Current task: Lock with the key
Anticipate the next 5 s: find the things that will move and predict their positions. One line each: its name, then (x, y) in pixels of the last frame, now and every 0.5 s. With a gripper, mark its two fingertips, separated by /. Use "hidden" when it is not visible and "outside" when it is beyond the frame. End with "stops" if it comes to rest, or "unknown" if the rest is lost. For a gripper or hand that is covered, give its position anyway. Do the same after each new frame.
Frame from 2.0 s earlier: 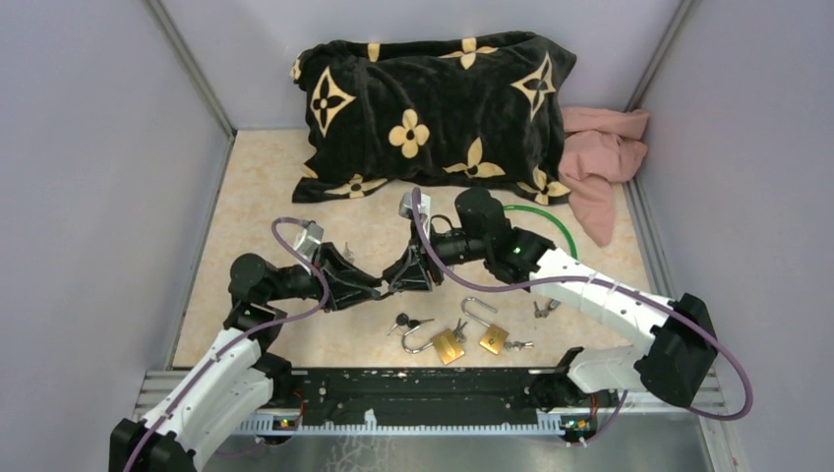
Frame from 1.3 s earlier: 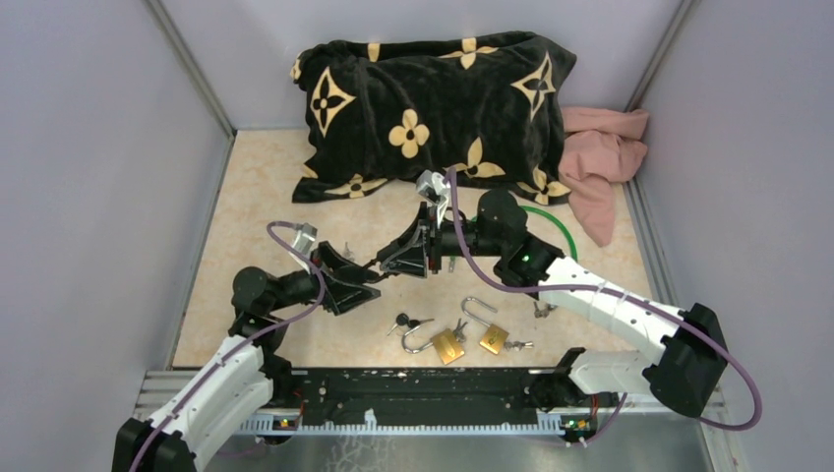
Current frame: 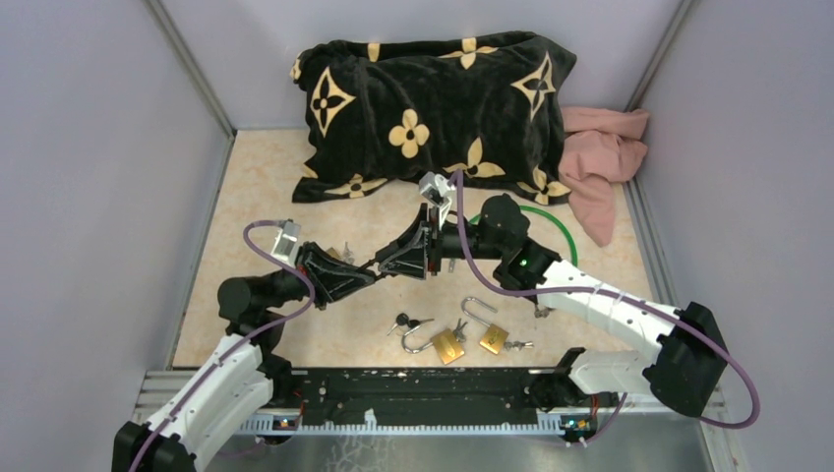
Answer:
black padlock: (382, 263) (382, 256) (382, 253) (382, 249) (383, 238) (386, 217) (389, 208) (393, 200) (394, 194) (398, 194) (402, 197)
robot's left gripper: (374, 275)/(374, 275) (373, 263)/(373, 263) (373, 258)/(373, 258) (373, 264)/(373, 264) (378, 241)/(378, 241) (383, 216)/(383, 216) (388, 207)/(388, 207) (399, 201)/(399, 201) (399, 197)/(399, 197) (405, 197)/(405, 197) (407, 209)/(407, 209)
robot's right gripper: (379, 263)/(380, 253) (373, 251)/(375, 241) (375, 250)/(377, 240) (376, 261)/(376, 250) (374, 240)/(377, 230) (377, 218)/(383, 209) (381, 206)/(387, 198) (386, 195)/(391, 185) (385, 189)/(388, 179) stops

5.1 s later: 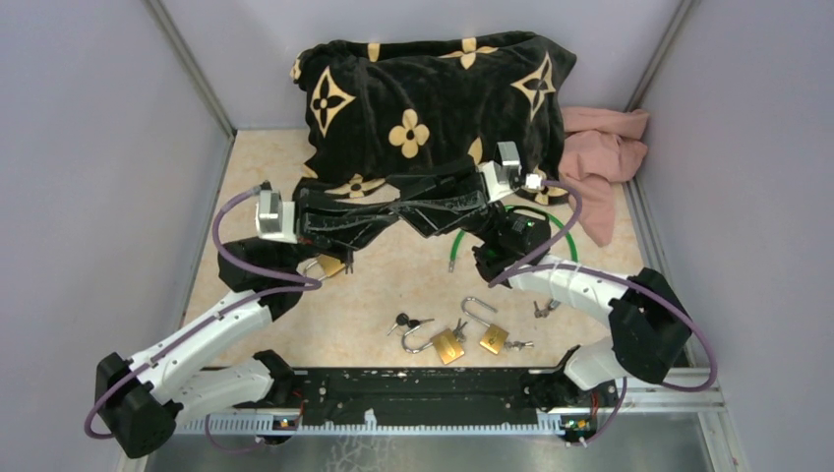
black padlock: (403, 198) (400, 192) (398, 185) (399, 180) (397, 173) (397, 171) (399, 174) (400, 181) (400, 190) (399, 198) (390, 212)
robot's left gripper: (406, 218)/(406, 218) (407, 215)/(407, 215) (405, 204)/(405, 204) (412, 205)/(412, 205) (412, 204)/(412, 204) (409, 188)/(409, 188) (410, 187)/(410, 187) (413, 208)/(413, 208) (412, 213)/(412, 213) (414, 210)/(414, 210) (418, 212)/(418, 212)
robot's right gripper: (384, 199)/(382, 180) (382, 200)/(382, 178) (375, 189)/(377, 167) (381, 189)/(383, 166) (378, 187)/(381, 164) (372, 176)/(377, 153) (369, 177)/(373, 152) (372, 199)/(373, 172) (373, 206)/(373, 181) stops

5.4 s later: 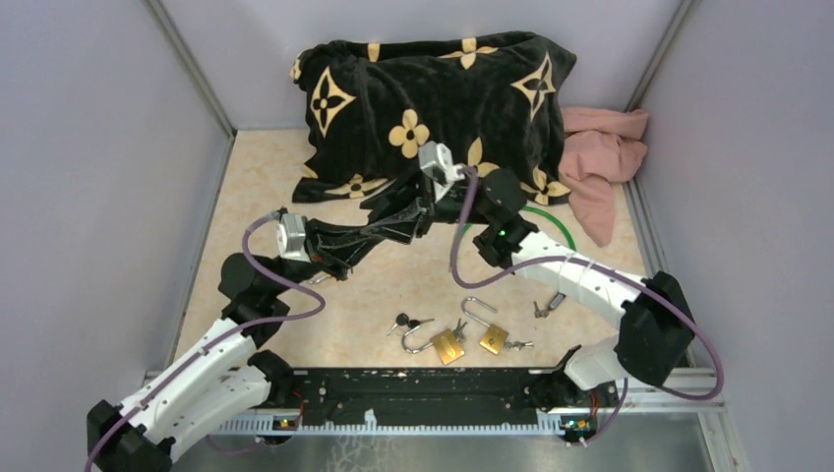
black padlock: (383, 223) (366, 237) (350, 251) (352, 257) (354, 263) (359, 267) (365, 273) (370, 276) stops
robot's left gripper: (392, 236)/(392, 236) (371, 266)/(371, 266) (366, 267)/(366, 267) (366, 270)/(366, 270) (367, 271)/(367, 271) (368, 274)/(368, 274) (369, 279)/(369, 279) (371, 286)/(371, 286) stops
robot's right gripper: (356, 231)/(355, 212) (340, 259)/(341, 248) (333, 258)/(333, 248) (332, 274)/(332, 248) (336, 282)/(336, 248) (343, 284)/(341, 252) (353, 293)/(349, 258) (365, 297)/(360, 259) (375, 290)/(371, 249) (374, 288)/(374, 248) (374, 283)/(374, 271)

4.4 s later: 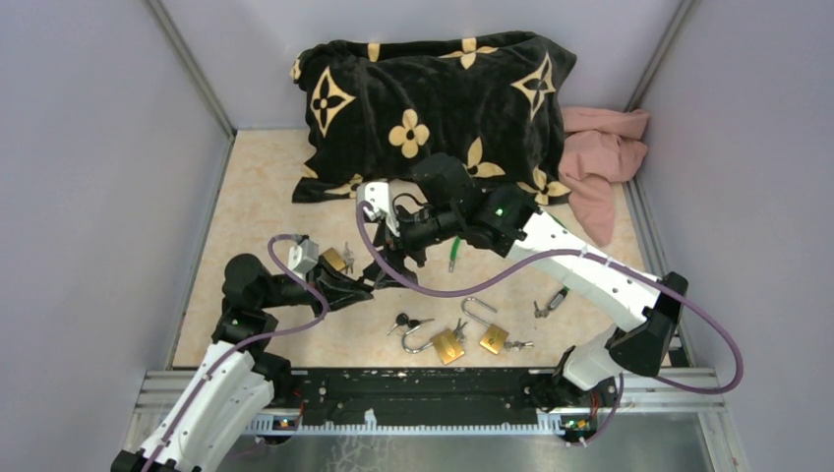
black padlock: (374, 276) (375, 274) (379, 273) (386, 262) (395, 271) (406, 265) (407, 251) (400, 237) (388, 239) (380, 244) (381, 244)
robot's left gripper: (372, 292)/(372, 292) (372, 291)/(372, 291) (367, 264)/(371, 300) (351, 257)/(363, 279) (316, 248)/(340, 262) (299, 242)/(327, 249) (318, 222)/(339, 227) (289, 212)/(322, 220) (359, 229)/(365, 253) (376, 245)/(376, 259) (372, 244)/(372, 254)
robot's right gripper: (374, 286)/(373, 247) (373, 281)/(374, 271) (377, 280)/(379, 269) (392, 262)/(394, 250) (401, 273)/(403, 262) (410, 279)/(413, 268) (405, 252)/(405, 242) (401, 235)/(402, 225) (388, 241)/(389, 231) (384, 246)/(384, 235) (384, 248)/(384, 237)

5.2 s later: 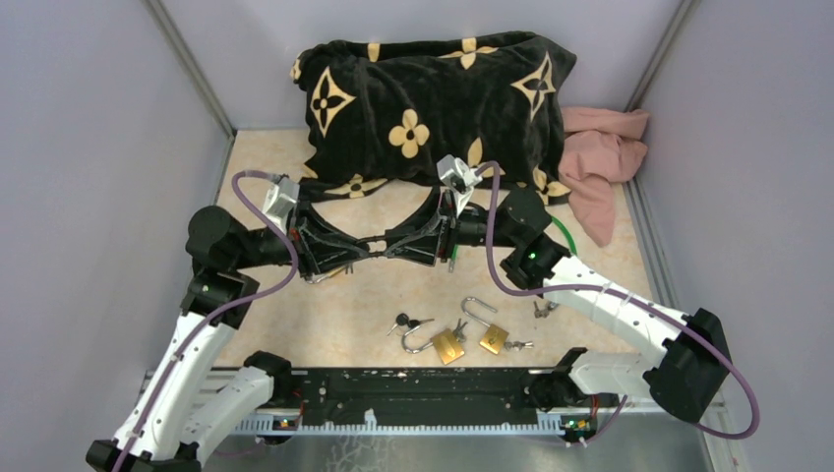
black padlock: (382, 244) (379, 239) (376, 231) (374, 224) (368, 208) (370, 205) (370, 209) (374, 248) (380, 260) (377, 265) (369, 262)
robot's left gripper: (368, 247)/(368, 251) (368, 248)/(367, 252) (367, 247)/(367, 247) (366, 234)/(366, 234) (363, 207)/(363, 207) (371, 205)/(371, 205) (371, 207)/(371, 207) (366, 256)/(366, 257) (335, 246)/(352, 263) (307, 240)/(332, 250) (322, 232)/(343, 268)
robot's right gripper: (384, 248)/(384, 237) (384, 246)/(383, 235) (382, 247)/(381, 235) (371, 237)/(370, 225) (362, 214)/(363, 204) (364, 210)/(364, 200) (366, 212)/(366, 201) (369, 254)/(369, 245) (377, 260)/(380, 253) (370, 266)/(376, 264) (367, 265)/(373, 263)

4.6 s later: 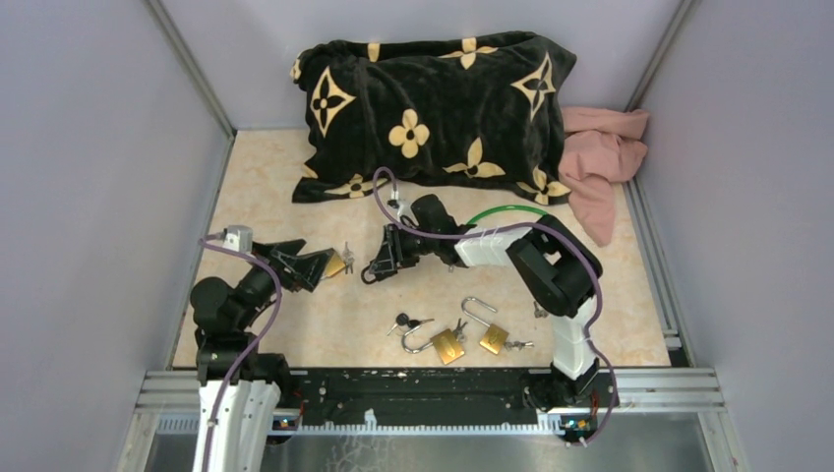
black padlock: (378, 269) (366, 260) (351, 263) (350, 259) (349, 255) (347, 254) (346, 259) (345, 263) (344, 266) (342, 272) (342, 293)
black-headed key: hidden hidden hidden hidden hidden hidden (365, 253) (365, 256) (369, 258) (380, 258) (415, 249)
robot's left gripper: (304, 240)/(330, 248) (328, 233)/(345, 274) (338, 232)/(351, 274) (351, 238)/(361, 282) (356, 234)/(364, 266) (354, 236)/(362, 261) (350, 248)/(357, 273) (351, 250)/(357, 276) (351, 251)/(357, 276) (349, 260)/(353, 285) (357, 277)/(361, 299)
robot's right gripper: (371, 270)/(377, 269) (360, 260)/(365, 258) (342, 264)/(347, 261) (342, 255)/(347, 252) (338, 253)/(344, 250) (334, 258)/(348, 246) (371, 256)/(378, 245) (367, 259)/(371, 253) (362, 266)/(363, 265) (388, 260)/(388, 259) (421, 252)/(421, 251)

